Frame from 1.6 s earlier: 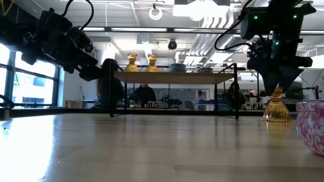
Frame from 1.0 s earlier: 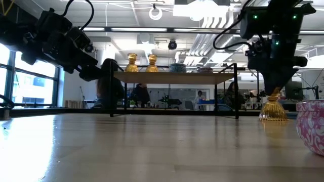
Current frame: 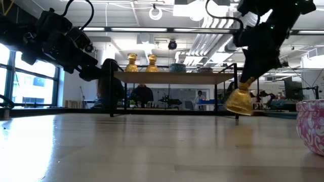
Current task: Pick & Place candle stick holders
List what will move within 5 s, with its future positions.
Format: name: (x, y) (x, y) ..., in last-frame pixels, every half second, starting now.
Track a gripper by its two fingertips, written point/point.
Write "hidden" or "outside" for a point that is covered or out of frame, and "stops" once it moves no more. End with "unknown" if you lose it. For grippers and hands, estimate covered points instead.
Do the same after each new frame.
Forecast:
gold ribbed candlestick holder: (241, 98) (213, 59) (191, 26) (188, 20) (183, 23) (181, 26) (175, 28) (173, 22) (172, 27) stops
robot's left gripper: (110, 74)/(97, 62) (109, 74)/(97, 62) (109, 74)/(97, 62) (109, 75)/(98, 60) (115, 49)/(99, 23) (126, 11)/outside (143, 9)/outside (167, 27)/outside (180, 28)/outside (185, 38)/(174, 8) (187, 39)/(177, 18)
robot's right gripper: (243, 83)/(247, 85) (219, 63)/(221, 68) (200, 6)/(201, 13) (198, 7)/(200, 13) (191, 9)/(193, 15) (191, 12)/(193, 18) (187, 18)/(188, 24) (186, 3)/(186, 11) (185, 7)/(185, 15) (182, 10)/(182, 17) (182, 10)/(183, 18)

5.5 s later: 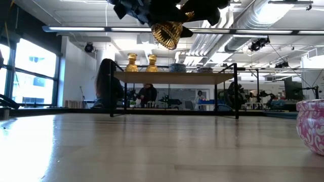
gold ribbed candlestick holder: (171, 29) (172, 32) (171, 32) (164, 42) (164, 34) (145, 6) (141, 19) (141, 38) (143, 53) (143, 60) (143, 61)
robot's left gripper: (189, 34)/(184, 21) (191, 34)/(189, 26) (190, 33)/(188, 26) (185, 43)/(182, 37) (182, 36)/(182, 32) outside (151, 14)/(153, 10) (152, 35)/(154, 31) (152, 53)/(155, 51) (152, 58)/(155, 56) (152, 59)/(155, 57)
robot's right gripper: (183, 12)/(183, 19) (184, 14)/(184, 21) (181, 10)/(182, 19) outside outside outside outside outside outside stops

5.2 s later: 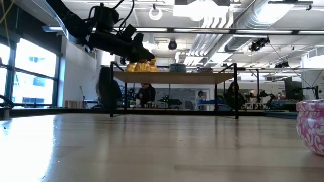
robot's left gripper: (152, 58)/(155, 57) (152, 59)/(155, 57) (152, 59)/(157, 55) (151, 60)/(159, 53) (156, 52)/(162, 43) (158, 42)/(162, 34) (156, 22)/(156, 11) (144, 16)/outside (118, 25)/outside (104, 8)/outside outside

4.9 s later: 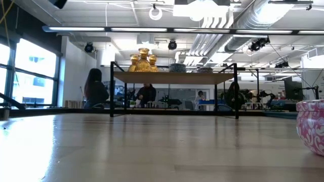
robot's left gripper: outside outside outside outside outside (49, 5)/outside (52, 16)/outside (48, 26)/outside (47, 28)/outside (46, 29)/outside (42, 29)/outside

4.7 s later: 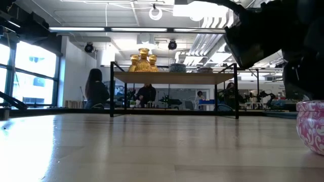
pink patterned candle tin: (323, 128) (321, 128) (316, 128) (313, 127) (317, 127) (321, 126) (319, 125) (270, 62) hidden hidden hidden
robot's left gripper: (46, 30)/outside (40, 29)/outside (40, 30)/outside (40, 33)/outside (40, 33)/outside (40, 33)/outside (40, 33)/outside (40, 31)/outside (58, 30)/(12, 2) (57, 25)/outside (59, 24)/outside
robot's right gripper: outside outside (309, 137)/(289, 134) (318, 138)/(297, 136) outside outside outside (295, 105)/(282, 105) outside outside outside

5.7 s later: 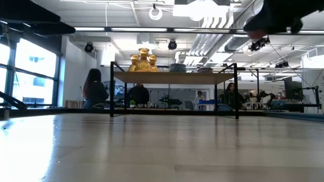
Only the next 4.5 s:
pink patterned candle tin: (257, 30) (230, 36) (204, 43) (205, 52) (214, 62) (208, 66) (205, 67) stops
robot's left gripper: (75, 27)/(58, 16) (73, 18)/(51, 1) (71, 27)/(48, 16) (69, 31)/(45, 20) (69, 30)/(44, 20) (69, 31)/(43, 20) (66, 36)/(37, 25) (65, 37)/(34, 26) (66, 39)/(40, 30) (62, 42)/(31, 28)
robot's right gripper: (245, 29)/(254, 32) (215, 39)/(220, 46) (190, 51)/(198, 55) (195, 54)/(204, 60) (203, 63)/(213, 67) (197, 69)/(208, 71) (198, 72)/(209, 74) (196, 70)/(209, 73) (198, 46)/(209, 50) (225, 1)/(232, 3)

